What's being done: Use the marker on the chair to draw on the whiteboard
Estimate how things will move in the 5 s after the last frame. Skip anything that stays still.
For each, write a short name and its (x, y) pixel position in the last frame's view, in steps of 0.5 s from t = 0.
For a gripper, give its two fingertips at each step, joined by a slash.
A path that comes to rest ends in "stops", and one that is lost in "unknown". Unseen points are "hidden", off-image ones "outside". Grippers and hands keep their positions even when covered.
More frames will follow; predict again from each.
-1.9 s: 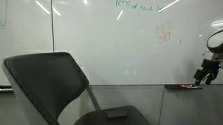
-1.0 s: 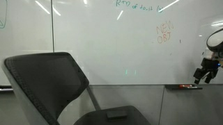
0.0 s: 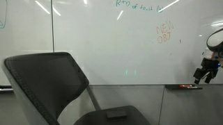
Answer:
gripper: (207, 83)/(197, 84) (207, 83)/(197, 84) (207, 83)/(197, 84) (207, 83)/(197, 84) (207, 83)/(197, 84) (205, 87)/(196, 88) (199, 93)/(192, 96) (197, 95)/(191, 98) (198, 92)/(191, 94) (201, 90)/(193, 91) (202, 90)/(193, 92)

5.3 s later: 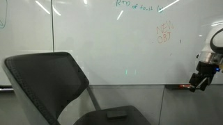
gripper: (202, 90)/(193, 92) (202, 91)/(193, 93) (193, 102)/(186, 106) (183, 122)/outside outside outside outside outside outside outside outside

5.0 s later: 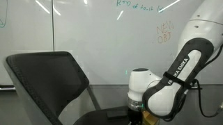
green marker with white end: hidden hidden hidden hidden (141, 95) (142, 86) (145, 78) (145, 72) (144, 69) (142, 67) (141, 64)
gripper: outside outside outside (141, 112)/(139, 114) (141, 95)/(139, 97) (143, 87)/(141, 89) (146, 80)/(144, 81) (146, 74)/(144, 75) (145, 70)/(143, 71) (143, 69)/(141, 70) (141, 65)/(140, 67)

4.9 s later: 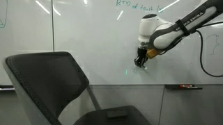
green marker with white end: (141, 65) (139, 61) (138, 57) (141, 61) (144, 63) (145, 60) (145, 58) (144, 56) (145, 59) (147, 65) (147, 70)
gripper: (142, 66)/(140, 67) (140, 62)/(138, 63) (139, 58)/(137, 60) (142, 63)/(141, 65) (146, 65)/(144, 66) (146, 61)/(145, 62) (146, 59)/(144, 61) (145, 56)/(143, 57) (145, 59)/(143, 60) (147, 66)/(146, 67) (147, 71)/(146, 72)

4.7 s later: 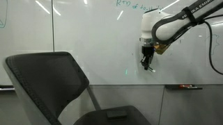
green marker with white end: (148, 67) (146, 73) (142, 70) (139, 69) (135, 69) (134, 69) (135, 71) (137, 73) (141, 73) (143, 71) (142, 70)
gripper: (148, 68)/(146, 69) (146, 74)/(145, 76) (141, 71)/(140, 73) (139, 68)/(138, 69) (135, 70)/(133, 71) (134, 68)/(132, 70) (134, 71)/(133, 73) (137, 73)/(136, 75) (142, 73)/(140, 75) (144, 70)/(143, 72) (143, 70)/(142, 72)

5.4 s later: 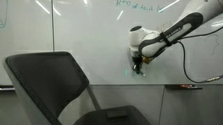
green marker with white end: (139, 72) (135, 72) (131, 73) (131, 72) (130, 69) (131, 70) (133, 72) (135, 71) (137, 70) (141, 68) (149, 77)
gripper: (139, 72)/(138, 73) (135, 70)/(134, 71) (132, 74)/(130, 75) (133, 74)/(131, 75) (131, 70)/(129, 71) (131, 70)/(130, 72) (134, 72)/(132, 73) (136, 73)/(134, 74) (138, 69)/(136, 71) (140, 67)/(139, 69) (150, 80)/(149, 81)

